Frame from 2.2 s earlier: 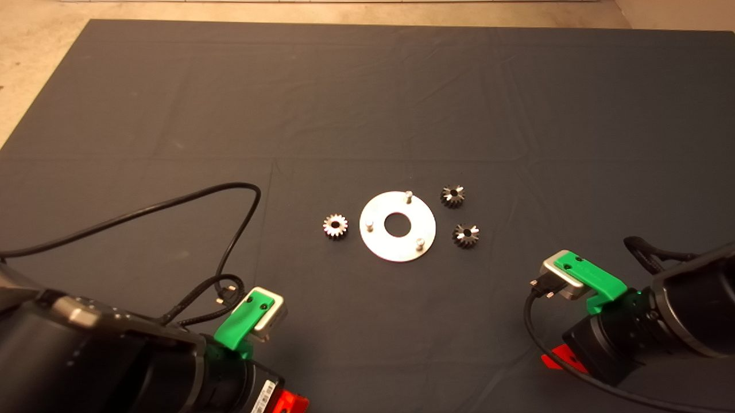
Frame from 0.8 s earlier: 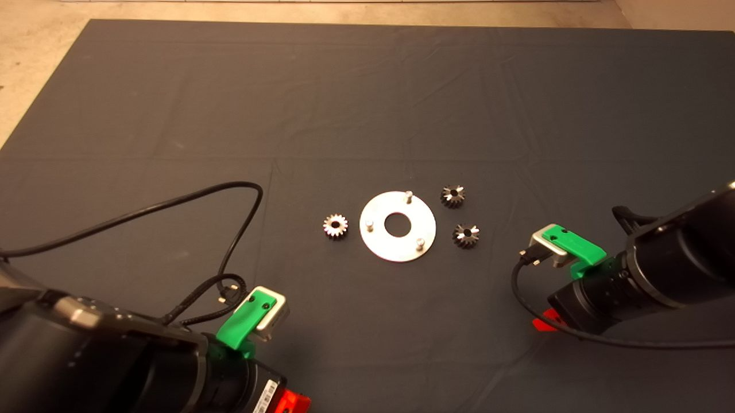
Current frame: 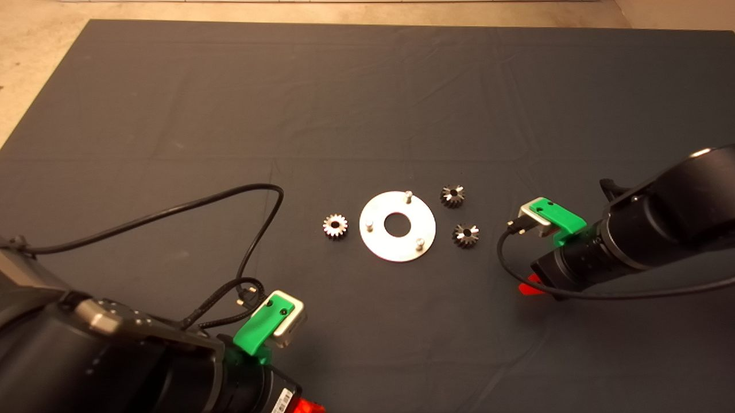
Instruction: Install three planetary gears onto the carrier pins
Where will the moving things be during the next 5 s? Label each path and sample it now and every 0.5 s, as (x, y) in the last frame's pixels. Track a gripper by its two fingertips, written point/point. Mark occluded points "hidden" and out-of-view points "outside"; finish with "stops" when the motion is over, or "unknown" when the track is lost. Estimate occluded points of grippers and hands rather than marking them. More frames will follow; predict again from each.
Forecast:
robot's right gripper: (526, 290)/(552, 275) (494, 260)/(524, 244) (485, 250)/(515, 234) (478, 251)/(507, 235) (475, 250)/(505, 235) (467, 247)/(496, 233) (457, 239)/(485, 227) (458, 243)/(483, 232) (460, 245)/(481, 236) (459, 244)/(477, 236) (455, 240)/(471, 233)

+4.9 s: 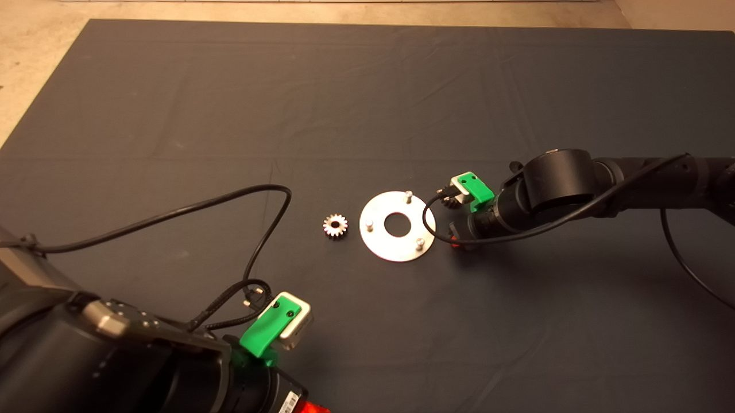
small metal gear: (462, 234) (461, 234) (456, 216) (453, 203) (444, 216) (438, 227) (440, 241) (428, 245) (425, 248) (424, 251) (419, 253)
robot's left gripper: (263, 373)/outside (263, 373)/outside (263, 373)/outside (267, 374)/outside (268, 374)/outside (268, 373)/outside (266, 364)/(324, 405) (265, 359)/(323, 399) stops
robot's right gripper: (455, 240)/(471, 233) (455, 240)/(470, 234) (457, 208)/(468, 202) (458, 207)/(470, 201) (444, 225)/(456, 219) (439, 236)/(451, 229) (443, 253)/(454, 245) (432, 258)/(443, 249) (424, 255)/(435, 247) (424, 265)/(435, 256) (420, 269)/(430, 260)

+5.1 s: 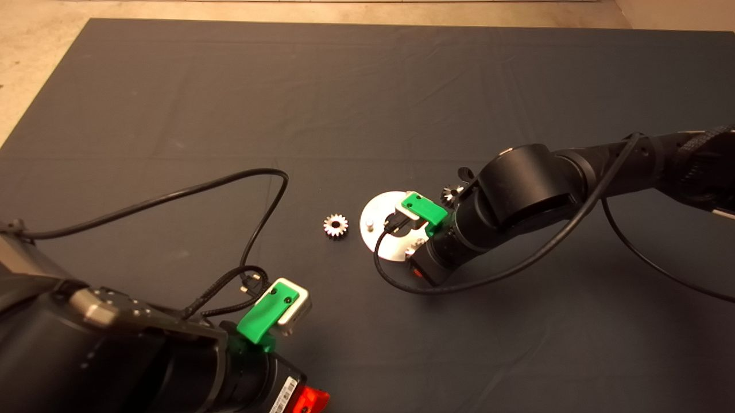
small metal gear: (418, 254) (415, 244) (418, 235) (424, 238) (424, 239) stops
robot's left gripper: (261, 357)/(319, 396) (261, 357)/(319, 396) (258, 356)/(316, 394) (252, 355)/(310, 391) (244, 354)/(303, 387) stops
robot's right gripper: (419, 268)/(429, 259) (416, 257)/(426, 248) (420, 245)/(429, 236) (428, 246)/(438, 237) (427, 245)/(436, 236) (425, 247)/(434, 238) (423, 250)/(433, 241) (423, 250)/(433, 241) (423, 250)/(433, 240) (422, 251)/(436, 238) (422, 243)/(438, 227)

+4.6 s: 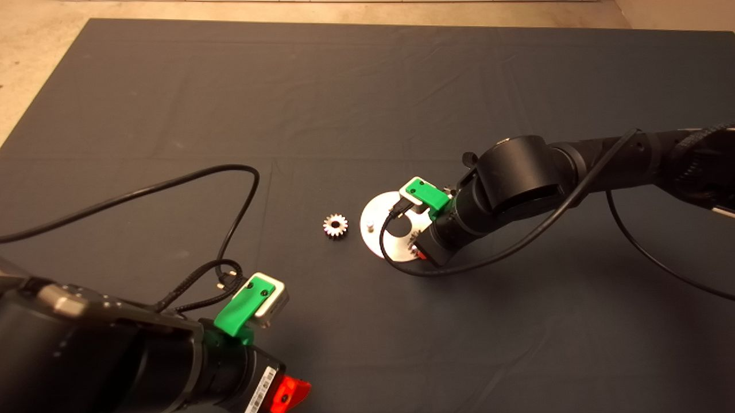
robot's right gripper: (422, 252)/(437, 238) (422, 232)/(439, 216) (442, 211)/(459, 197) (468, 200)/(487, 188) (473, 198)/(496, 184) (464, 209)/(487, 196) (452, 207)/(475, 193) (453, 202)/(476, 190) (446, 207)/(468, 196) (443, 209)/(462, 200) (445, 209)/(462, 200)

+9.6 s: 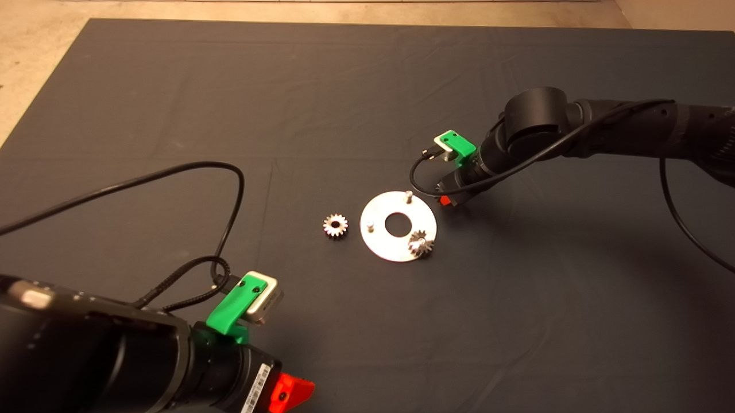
small metal gear: (449, 195) (448, 194) (447, 193) (447, 193) (445, 192) (443, 192) (443, 182) (440, 172) (435, 176) (427, 181) (423, 187)
robot's right gripper: (445, 200)/(461, 191) (444, 200)/(460, 191) (443, 199)/(460, 189) (444, 198)/(459, 190) (445, 198)/(458, 191) (445, 198)/(457, 191) (441, 189)/(452, 182) (440, 177)/(451, 169) (435, 182)/(446, 175) (429, 186)/(439, 179) (425, 191)/(436, 184)

